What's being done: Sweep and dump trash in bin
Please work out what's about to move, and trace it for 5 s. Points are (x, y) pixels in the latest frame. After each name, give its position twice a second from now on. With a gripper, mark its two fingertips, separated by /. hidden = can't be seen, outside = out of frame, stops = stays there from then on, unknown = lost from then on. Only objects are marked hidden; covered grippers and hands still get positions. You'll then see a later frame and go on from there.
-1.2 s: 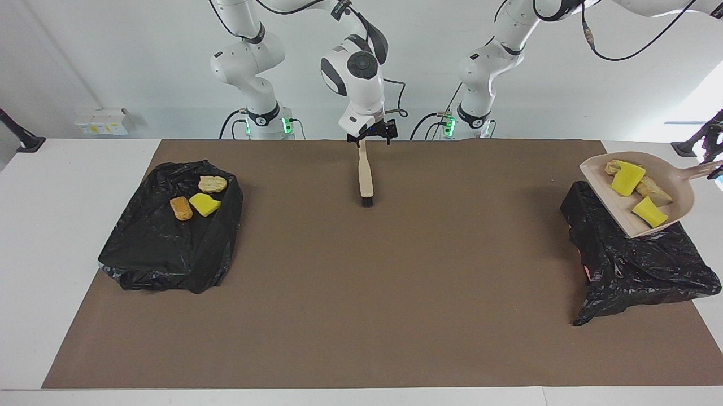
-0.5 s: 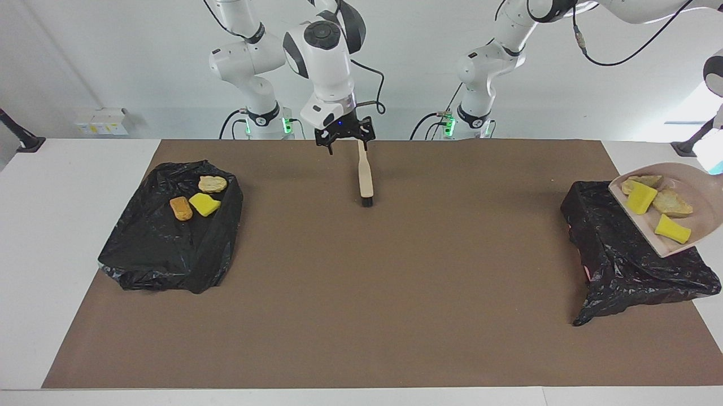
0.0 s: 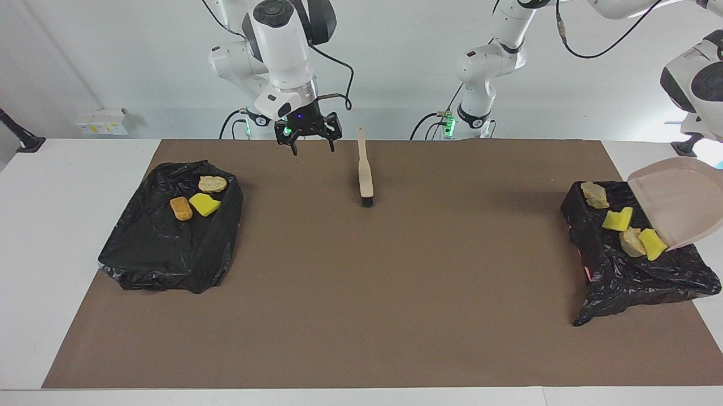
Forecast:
beige dustpan: (681, 200) (690, 192) (666, 201) (617, 216) (557, 238) (495, 251) (422, 256) (383, 258) (373, 259) stops
robot's left gripper: outside outside outside (679, 166)/(691, 175) (590, 183)/(603, 189) (508, 194)/(520, 197) (413, 203)/(424, 204) (375, 211)/(385, 211) (367, 219)/(395, 219) (420, 233)/(455, 232) (497, 219)/(535, 221)
robot's right gripper: (297, 153)/(331, 150) (245, 152)/(283, 150) (180, 142)/(220, 141) (157, 141)/(198, 140) stops

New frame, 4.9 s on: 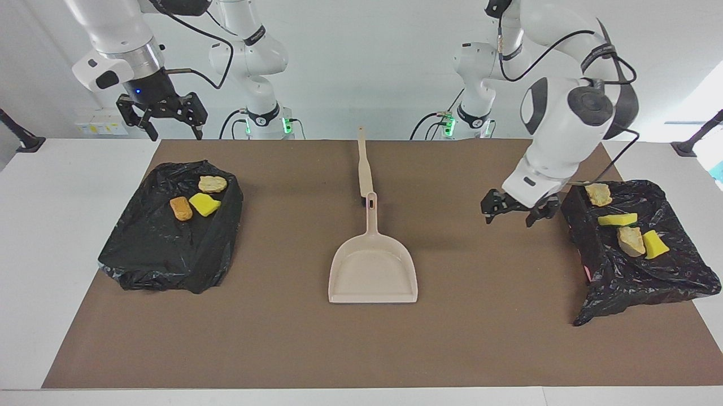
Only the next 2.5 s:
robot's left gripper: (486, 223)/(523, 225) (541, 194)/(580, 199) (542, 169)/(581, 173) (558, 157)/(597, 160) stops

